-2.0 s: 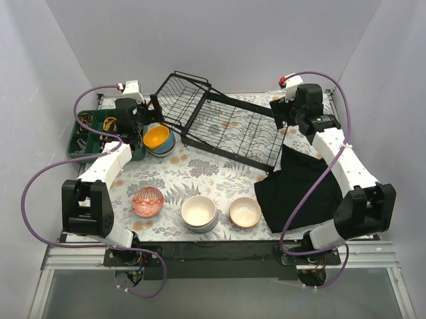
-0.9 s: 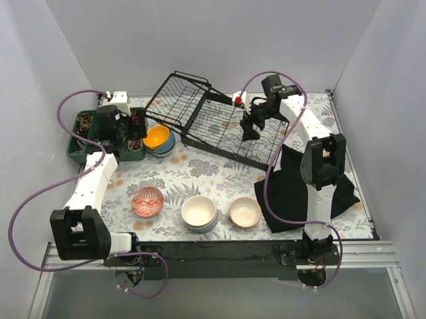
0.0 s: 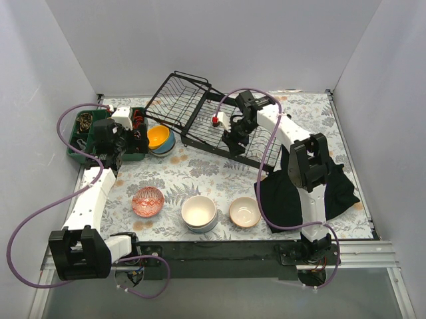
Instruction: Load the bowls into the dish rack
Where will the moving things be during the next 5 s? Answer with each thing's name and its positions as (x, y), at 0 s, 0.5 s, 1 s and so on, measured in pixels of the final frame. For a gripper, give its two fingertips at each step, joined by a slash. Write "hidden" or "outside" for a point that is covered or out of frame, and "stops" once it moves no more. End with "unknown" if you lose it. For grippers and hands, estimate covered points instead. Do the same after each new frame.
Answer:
black wire dish rack: (220, 123) (221, 123) (226, 127) (228, 128) (226, 130) (226, 130) (226, 130) (227, 132) (228, 135) (225, 136) (223, 134)
beige bowl: (245, 213) (245, 213) (245, 213) (245, 213) (245, 213) (245, 213) (245, 213) (245, 213) (242, 220) stops
robot's left gripper: (124, 139)/(148, 140) (125, 139)/(150, 140) (126, 142)/(150, 143) (125, 145)/(150, 146) (127, 147)/(151, 149) (130, 149)/(153, 152) (131, 153)/(154, 156) (132, 152)/(155, 154) (139, 153)/(160, 154) (139, 151)/(161, 152) (138, 148)/(160, 150)
robot's right gripper: (230, 157)/(231, 147) (236, 161)/(236, 160) (243, 166)/(243, 166) (232, 170)/(232, 170) (254, 153)/(263, 147) (268, 127)/(277, 120) (269, 125)/(276, 120) (273, 135)/(274, 134) (276, 149)/(277, 149) (272, 143)/(272, 143) (264, 156)/(265, 156)

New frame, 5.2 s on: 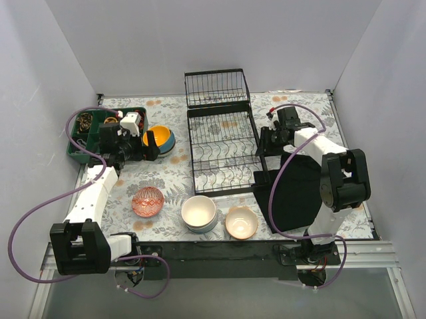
robot's left gripper: (138, 149)/(160, 150) (138, 149)/(160, 151) (138, 149)/(160, 151) (138, 149)/(160, 151) (138, 149)/(160, 151) (137, 147)/(159, 149) (144, 130)/(163, 137) (166, 160)/(179, 173) (150, 196)/(161, 207) (149, 208)/(159, 217) (154, 209)/(156, 211)
robot's right gripper: (256, 154)/(263, 155) (254, 139)/(261, 139) (258, 141)/(258, 141) (259, 146)/(259, 146) (259, 146)/(259, 146) (254, 147)/(269, 148) (267, 157)/(281, 151) (279, 175)/(292, 167) stops

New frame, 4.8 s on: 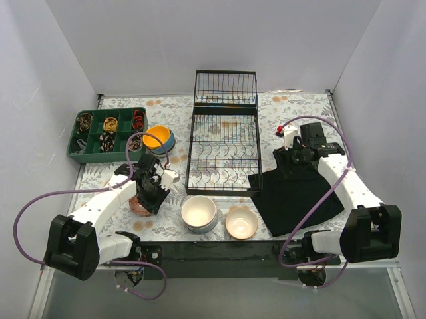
red and blue patterned bowl: (144, 201) (145, 197) (172, 179) (208, 157) (242, 136) (249, 135) (252, 138) (252, 140) stops
robot's left gripper: (154, 210)/(156, 213) (152, 208)/(154, 210) (166, 164)/(167, 165) (213, 136)/(214, 137) (238, 130)/(239, 130) (245, 127)/(245, 127) (249, 132)/(249, 131) (245, 137)/(245, 137) (244, 139)/(244, 138) (243, 139)/(244, 138) (246, 137)/(247, 136)
robot's right gripper: (278, 173)/(291, 166) (280, 172)/(293, 165) (282, 175)/(296, 169) (285, 171)/(299, 166) (289, 171)/(303, 167) stops

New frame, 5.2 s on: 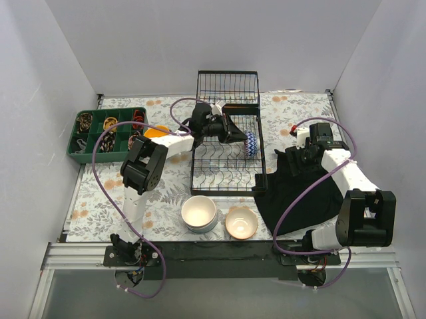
yellow bowl: (156, 137) (156, 137) (156, 137) (156, 137) (156, 137) (156, 137) (153, 132) (169, 122) (206, 121) (229, 129) (236, 136)
robot's left gripper: (246, 138)/(247, 137) (240, 137)/(248, 131) (179, 102)/(190, 102) (149, 133)/(156, 140) (150, 141)/(154, 152) (151, 141)/(153, 149) (153, 144)/(153, 146) (156, 123)/(157, 124) (216, 131)/(216, 132) (227, 130)/(228, 130) (236, 138)/(236, 138)

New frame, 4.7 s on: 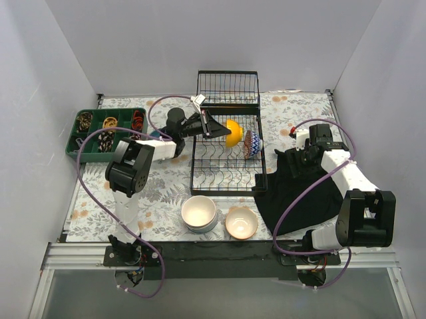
yellow bowl: (233, 133) (238, 139) (243, 144) stops
robot's left gripper: (231, 132)/(231, 131) (238, 140)/(238, 140) (242, 142)/(242, 142) (243, 141)/(243, 140) (242, 143)/(242, 142) (241, 147)/(242, 146) (241, 134)/(244, 137) (236, 135)/(237, 143) (244, 152)/(244, 161) (245, 155)/(245, 157) (244, 154)/(244, 156)

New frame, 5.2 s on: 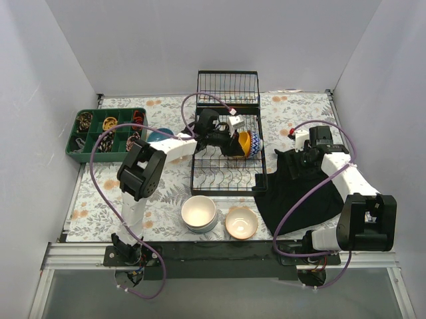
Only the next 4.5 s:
robot's left gripper: (244, 153)/(244, 154) (238, 149)/(239, 149) (240, 144)/(240, 144) (239, 141)/(239, 140) (234, 142)/(240, 139) (213, 138)/(226, 139) (165, 134)/(178, 141) (168, 142)/(176, 146) (170, 141)/(175, 144) (171, 145)/(173, 146)
robot's right gripper: (289, 176)/(303, 171) (290, 177)/(304, 173) (291, 176)/(305, 172) (291, 176)/(304, 172) (290, 175)/(304, 170) (289, 173)/(303, 169) (286, 168)/(300, 164) (285, 167)/(298, 162) stops

